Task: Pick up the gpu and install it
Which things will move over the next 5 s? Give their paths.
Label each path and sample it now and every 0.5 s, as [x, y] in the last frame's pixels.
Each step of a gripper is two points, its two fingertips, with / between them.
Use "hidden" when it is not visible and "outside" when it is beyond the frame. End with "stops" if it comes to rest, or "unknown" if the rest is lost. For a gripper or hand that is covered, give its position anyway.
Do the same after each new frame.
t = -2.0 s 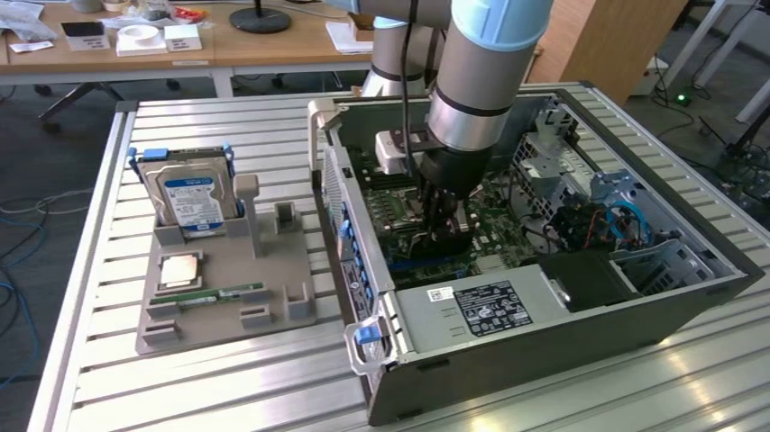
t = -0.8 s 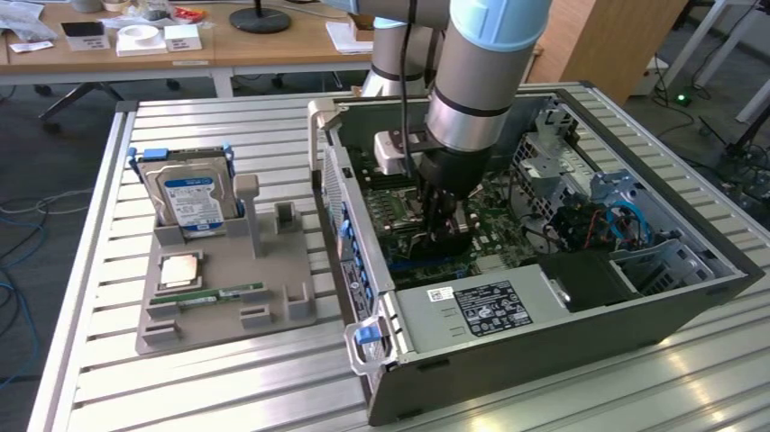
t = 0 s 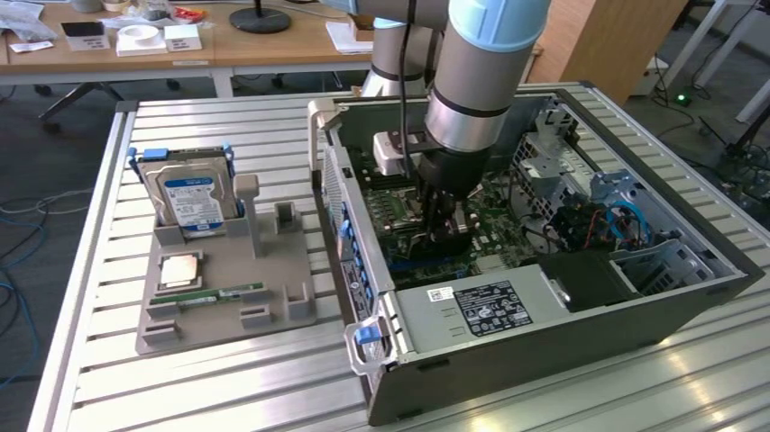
gripper: [422, 235]/[426, 244] [422, 235]/[426, 244] [422, 235]/[425, 244] [422, 235]/[425, 244] [422, 235]/[425, 244] [421, 233]/[426, 246] [420, 229]/[428, 250] [419, 225]/[429, 252] [420, 220]/[431, 247] [423, 212]/[434, 240] [425, 205]/[436, 232]

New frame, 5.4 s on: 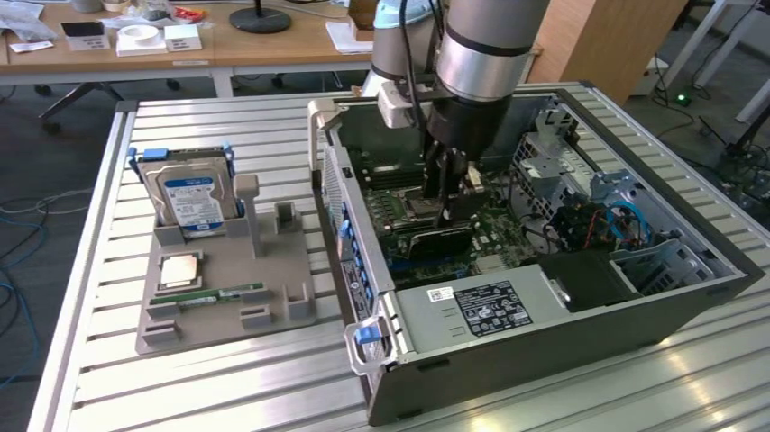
gripper: [427, 197]/[438, 224] [429, 189]/[441, 216] [431, 183]/[443, 210] [432, 179]/[444, 207] [432, 178]/[445, 206] [432, 178]/[445, 206] [432, 178]/[445, 206] [434, 184]/[442, 202] [436, 190]/[439, 196] stops

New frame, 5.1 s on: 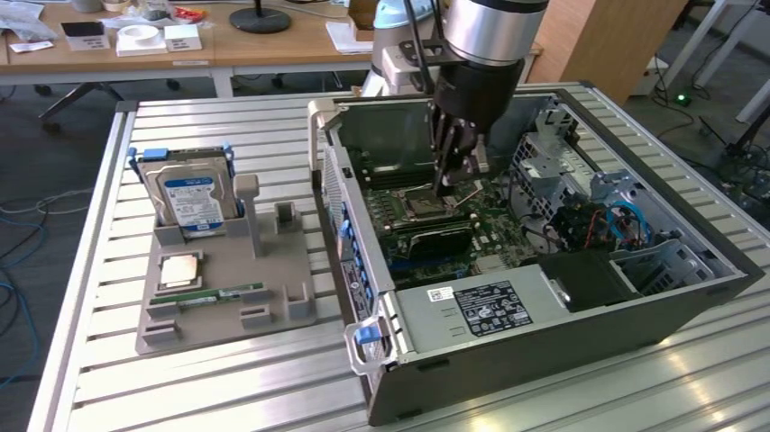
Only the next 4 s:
gripper: [437, 194]/[437, 195] [436, 199]/[436, 200] [436, 204]/[436, 204] [438, 206]/[438, 207] [436, 209]/[436, 209] [434, 211]/[434, 211] [434, 211]/[434, 211] stops

